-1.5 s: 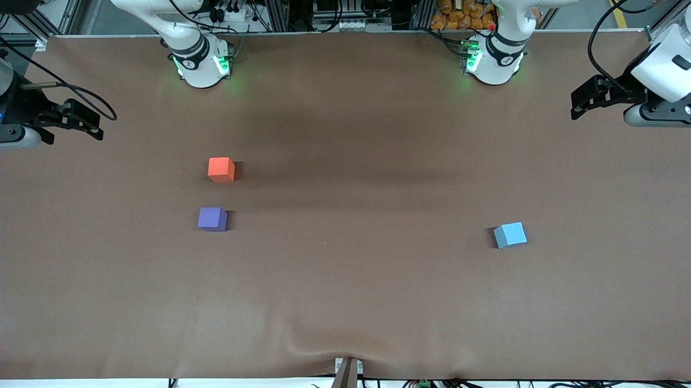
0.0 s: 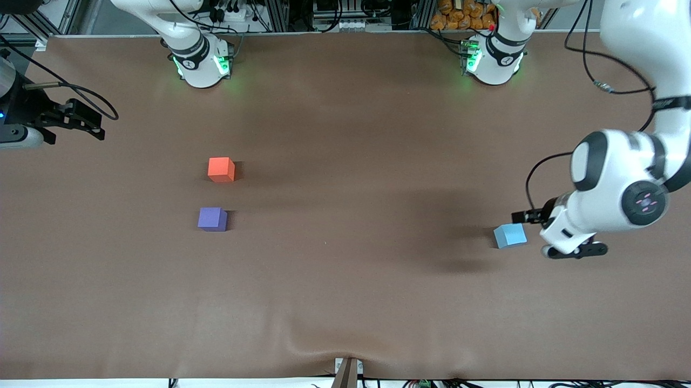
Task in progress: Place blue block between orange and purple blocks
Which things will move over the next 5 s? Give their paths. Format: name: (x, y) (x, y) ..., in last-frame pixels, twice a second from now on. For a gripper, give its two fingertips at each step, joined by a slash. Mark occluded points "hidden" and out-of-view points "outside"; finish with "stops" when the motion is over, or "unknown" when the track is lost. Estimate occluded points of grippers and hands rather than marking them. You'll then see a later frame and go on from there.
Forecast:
light blue block: (510, 235) (509, 235) (508, 235) (505, 235) (490, 238) hidden hidden (341, 179) stops
robot's left gripper: (518, 218)/(551, 215) (503, 238)/(532, 229) (497, 237)/(525, 228) (499, 235)/(526, 228) (492, 237)/(511, 234) (405, 206)/(422, 205) (330, 165)/(346, 165) (319, 175)/(348, 174) (383, 198)/(420, 192) (499, 193)/(539, 186) (548, 150)/(591, 150)
robot's right gripper: (58, 140)/(102, 136) (58, 140)/(102, 136) (58, 140)/(102, 136) (58, 140)/(102, 136) (56, 141)/(101, 137) (58, 142)/(103, 138) (67, 153)/(110, 149) (97, 162)/(134, 157) (183, 173)/(219, 171) (277, 168)/(310, 164) (323, 175)/(352, 171)

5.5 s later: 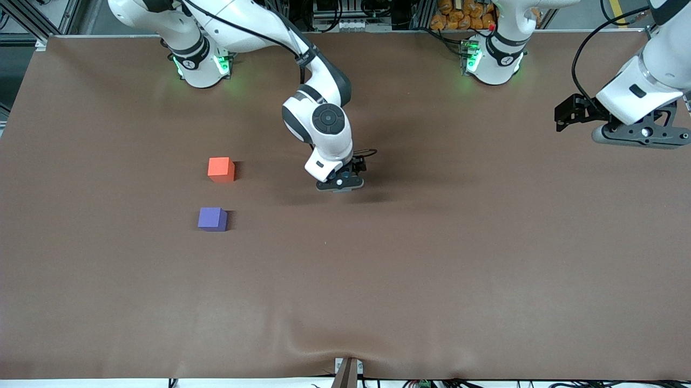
light blue block: (341, 179) hidden hidden (234, 196) (211, 191) (213, 191) (218, 191) stops
robot's left gripper: (559, 128)/(604, 132) (570, 125)/(617, 129) (567, 123)/(615, 125) (570, 122)/(618, 124) (568, 121)/(615, 123) (565, 129)/(610, 131) (566, 129)/(612, 131) (567, 131)/(613, 132) stops
robot's right gripper: (327, 177)/(355, 174) (332, 178)/(351, 176) (302, 178)/(320, 178) (191, 190)/(209, 190) (201, 184)/(217, 186) (203, 184)/(218, 186) (208, 186)/(224, 187) (209, 188)/(224, 189) (202, 190)/(217, 191) (208, 190)/(223, 190) (209, 190)/(223, 190)

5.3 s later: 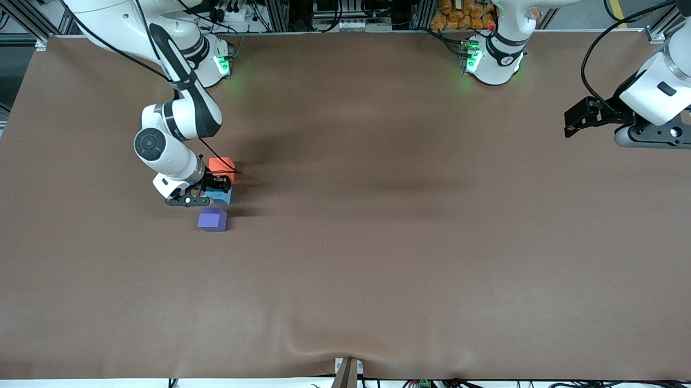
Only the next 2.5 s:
robot's right gripper: (207, 190)/(225, 190) (187, 192)/(217, 191) (105, 193)/(145, 195) (48, 139)/(94, 143) (44, 128)/(91, 129) (46, 126)/(93, 124)

